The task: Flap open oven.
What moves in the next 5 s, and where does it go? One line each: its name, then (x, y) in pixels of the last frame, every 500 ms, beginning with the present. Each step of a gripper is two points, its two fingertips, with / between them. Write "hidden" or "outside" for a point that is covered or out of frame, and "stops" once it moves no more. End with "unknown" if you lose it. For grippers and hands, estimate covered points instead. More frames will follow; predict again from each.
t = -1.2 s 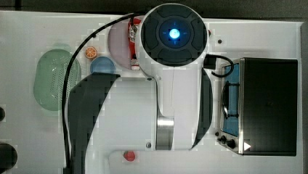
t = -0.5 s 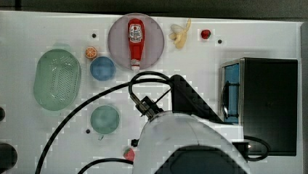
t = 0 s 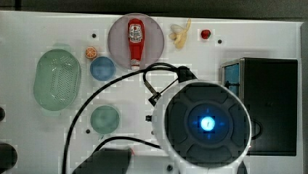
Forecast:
blue oven door with black handle: (231, 99) (231, 99) (231, 99) (231, 99) (231, 99) (231, 99) (231, 99) (231, 99) (218, 99) (210, 99) (206, 98)
gripper: (175, 125)/(166, 115) (183, 124)/(175, 117) (212, 107)/(203, 103) (234, 104)/(225, 102) (242, 103)/(234, 101) (237, 104)/(229, 102) (238, 103)/(230, 102) (231, 101)/(223, 100) (216, 98)/(209, 99) (199, 99)/(193, 100) (185, 104)/(180, 105)

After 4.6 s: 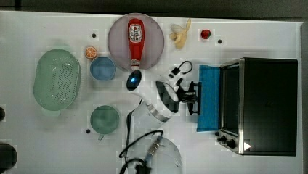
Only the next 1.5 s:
gripper: (194, 100)/(188, 101) (185, 104)/(180, 105) (173, 99)/(168, 97) (158, 78)/(152, 72)

